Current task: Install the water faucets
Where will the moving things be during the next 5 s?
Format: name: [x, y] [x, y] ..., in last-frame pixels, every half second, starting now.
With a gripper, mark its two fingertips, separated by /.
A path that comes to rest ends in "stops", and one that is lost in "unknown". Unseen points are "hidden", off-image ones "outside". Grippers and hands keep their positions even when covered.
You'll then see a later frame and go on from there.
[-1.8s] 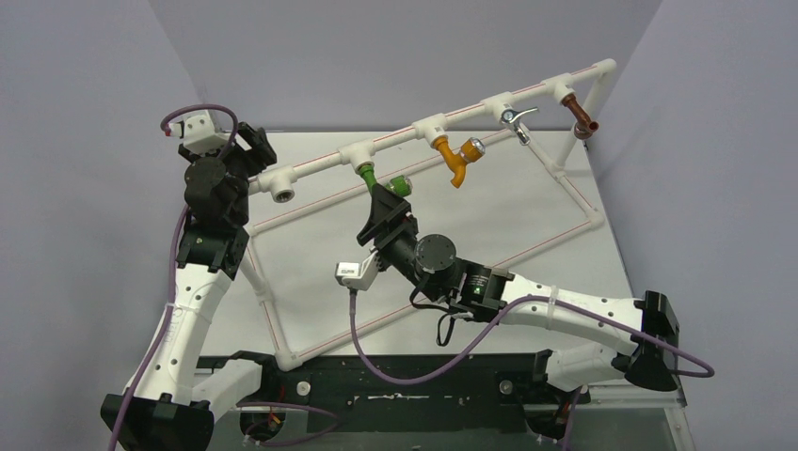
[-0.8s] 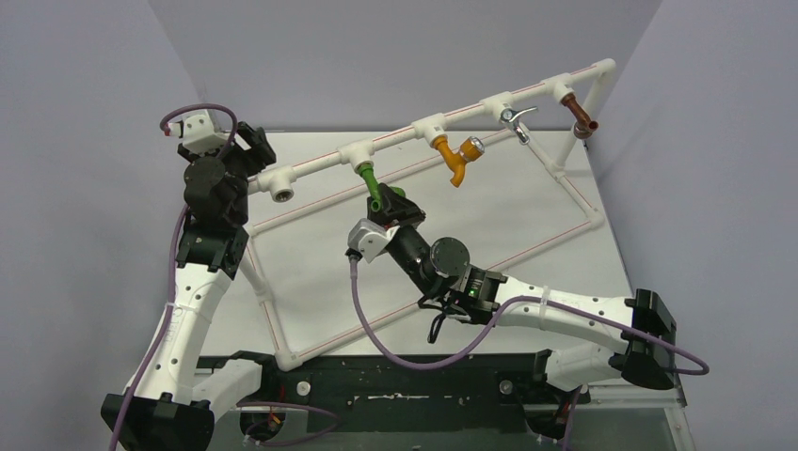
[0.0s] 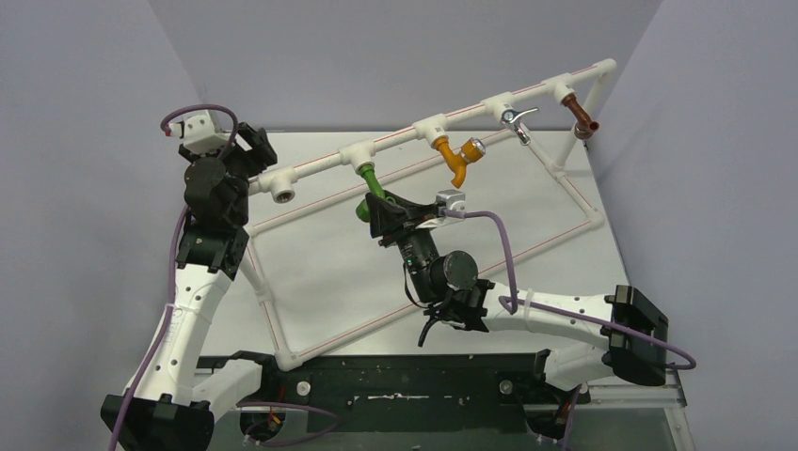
robot's right gripper: [370, 193]/[381, 191] [374, 189]/[379, 193] [376, 187]/[376, 194] [383, 180]/[384, 202] [398, 188]/[420, 201] [397, 210]/[433, 183] [384, 229]/[397, 189] [371, 216]/[371, 189] [368, 200]/[367, 182] [368, 194]/[368, 189] [366, 193]/[372, 185]

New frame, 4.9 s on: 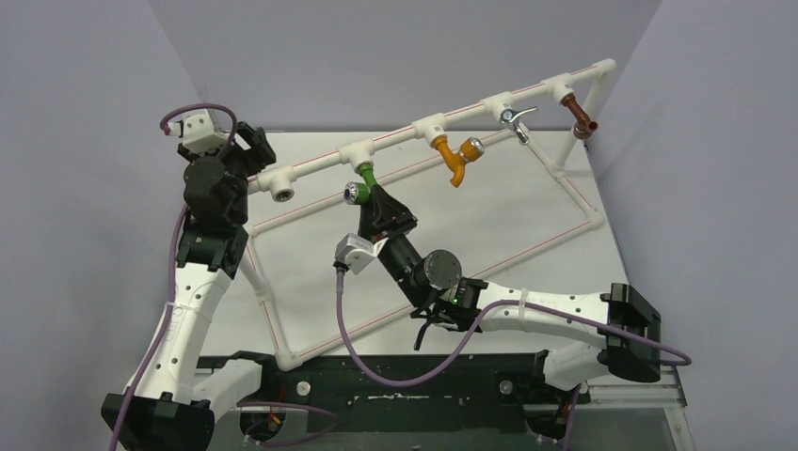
robot's right gripper: [366, 193]/[373, 185] [368, 189]/[381, 184] [376, 188]/[385, 190] [380, 186]/[382, 192] [380, 186]/[381, 196] [381, 186]/[389, 207] [386, 198]/[414, 204] [383, 215]/[421, 181] [389, 229]/[401, 187] [380, 211]/[380, 182] [371, 200]/[370, 179]

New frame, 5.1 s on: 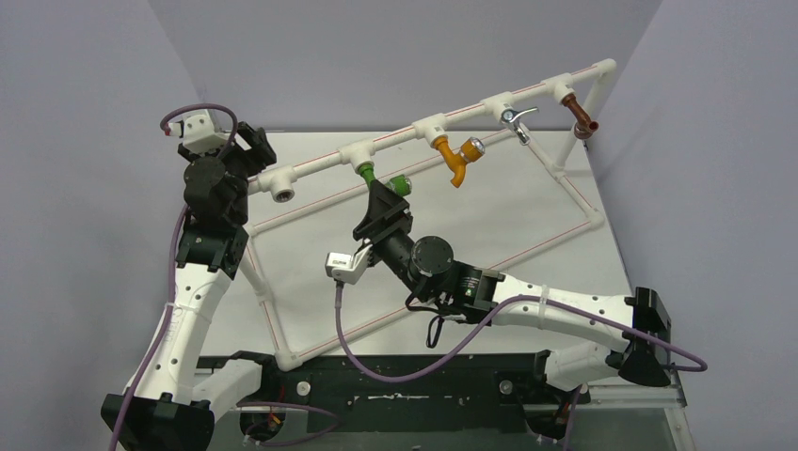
robot's right gripper: [370, 197]/[370, 182] [369, 196]/[371, 189] [368, 193]/[378, 186] [371, 190]/[383, 187] [379, 187]/[387, 190] [378, 185]/[391, 192] [369, 177]/[402, 179] [359, 195]/[390, 190] [362, 193]/[386, 190] [365, 192]/[377, 192] [365, 191]/[375, 193]

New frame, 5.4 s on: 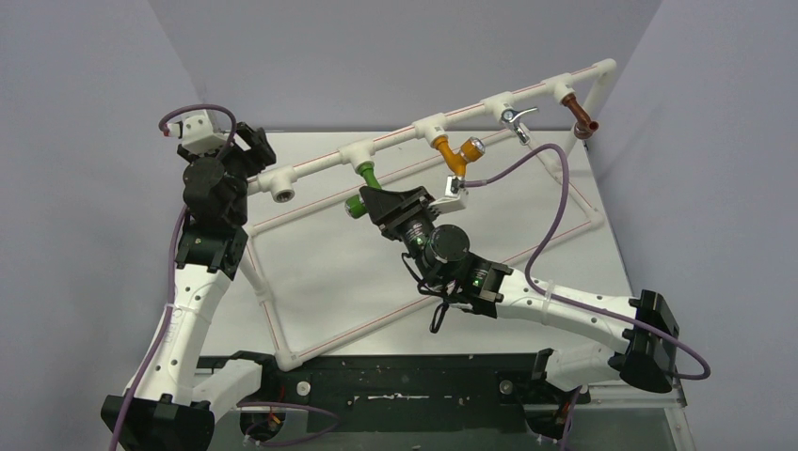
robot's right gripper: [365, 188]/[370, 192] [365, 185]/[366, 191] [364, 176]/[366, 194] [386, 179]/[397, 194] [390, 194]/[423, 185] [387, 223]/[409, 181] [390, 221]/[394, 185] [376, 209]/[373, 183] [369, 200]/[367, 183] [369, 196]/[370, 188] [366, 198]/[372, 187]

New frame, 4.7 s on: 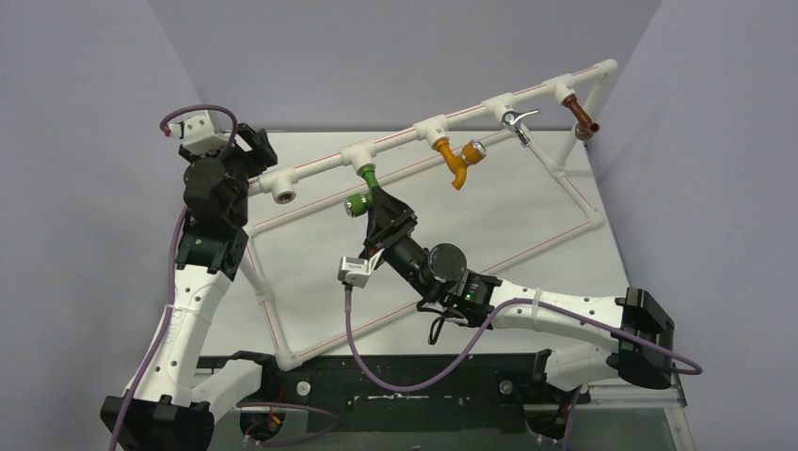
robot's right gripper: [368, 198]/[371, 189] [366, 197]/[374, 186] [364, 200]/[373, 187] [363, 213]/[380, 180] [380, 217]/[401, 168] [374, 222]/[377, 184] [363, 206]/[361, 178] [366, 196]/[364, 171] [365, 192]/[364, 183] stops

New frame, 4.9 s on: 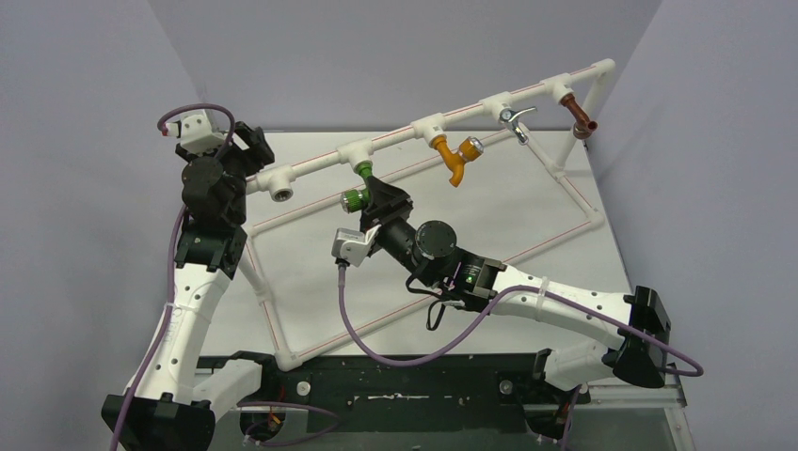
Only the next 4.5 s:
robot's left gripper: [227, 140]/[260, 129] [228, 140]/[261, 129] [228, 140]/[261, 129] [231, 139]/[268, 127] [240, 126]/[278, 117] [243, 101]/[282, 103] [270, 134]/[303, 146] [294, 159]/[325, 178] [308, 179]/[339, 201] [312, 190]/[341, 221]
robot's right gripper: [361, 193]/[366, 179] [360, 207]/[369, 177] [368, 225]/[383, 180] [426, 222]/[465, 176] [476, 237]/[523, 202] [485, 242]/[534, 222] [485, 222]/[530, 213] [519, 230]/[559, 236] [516, 228]/[554, 231] [512, 237]/[549, 237]

